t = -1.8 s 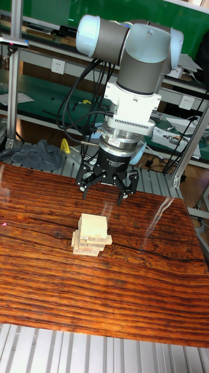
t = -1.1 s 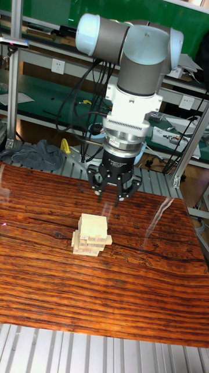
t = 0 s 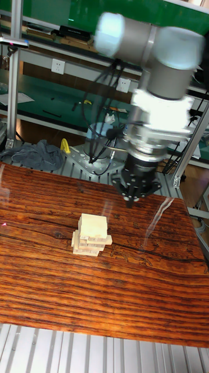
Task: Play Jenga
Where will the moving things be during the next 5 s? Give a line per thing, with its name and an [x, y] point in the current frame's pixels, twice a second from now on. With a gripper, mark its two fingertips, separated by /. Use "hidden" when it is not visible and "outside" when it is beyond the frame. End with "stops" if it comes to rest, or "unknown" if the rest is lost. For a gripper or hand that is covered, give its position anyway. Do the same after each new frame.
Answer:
black two-finger gripper: [128, 207]/[131, 207] [132, 210]/[133, 209] [135, 212]/[136, 211] [135, 214]/[135, 212] [127, 214]/[128, 212] [123, 213]/[123, 211] [119, 211]/[119, 210] [119, 214]/[120, 212] [120, 218]/[120, 215] [119, 223]/[118, 217] [118, 228]/[117, 219]

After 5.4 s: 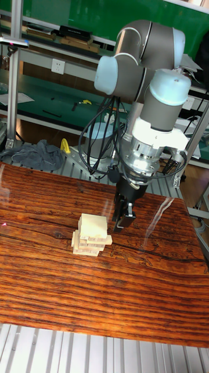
black two-finger gripper: [117, 231]/[116, 221] [116, 234]/[115, 224] [116, 237]/[115, 227] [115, 240]/[115, 229] [114, 242]/[114, 231] [114, 243]/[113, 232] [112, 244]/[112, 233] [111, 245]/[111, 235] stops

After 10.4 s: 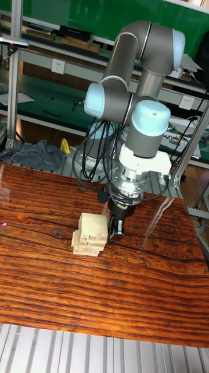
light wooden Jenga block: [100, 239] [100, 239] [101, 239] [101, 240] [102, 240] [102, 240] [103, 241] stops
black two-finger gripper: [111, 244]/[110, 238] [111, 244]/[111, 238] [112, 244]/[111, 238] [113, 245]/[112, 239] [113, 246]/[113, 240] [114, 246]/[113, 240] [114, 247]/[114, 241] [115, 248]/[114, 242] stops

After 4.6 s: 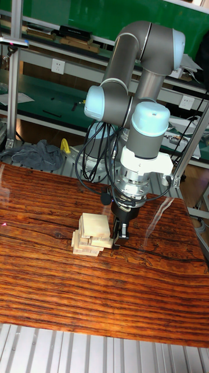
black two-finger gripper: [115, 249]/[115, 243] [115, 249]/[114, 243] [115, 249]/[114, 243] [115, 249]/[115, 243] [116, 250]/[115, 244] [117, 250]/[116, 244] [117, 251]/[117, 245] stops

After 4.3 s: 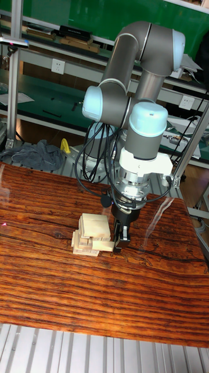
light wooden Jenga block: [105, 246] [105, 246] [105, 247] [106, 248] [106, 249] [106, 251] [105, 254] [104, 257] [101, 263] [99, 268] [98, 272]
black two-finger gripper: [117, 252]/[116, 246] [117, 252]/[117, 246] [118, 253]/[117, 247] [118, 253]/[117, 248] [119, 254]/[118, 248] [118, 257]/[117, 251] [117, 260]/[116, 253] [117, 261]/[116, 255] [116, 263]/[115, 255] [115, 266]/[113, 255] [114, 265]/[113, 252]

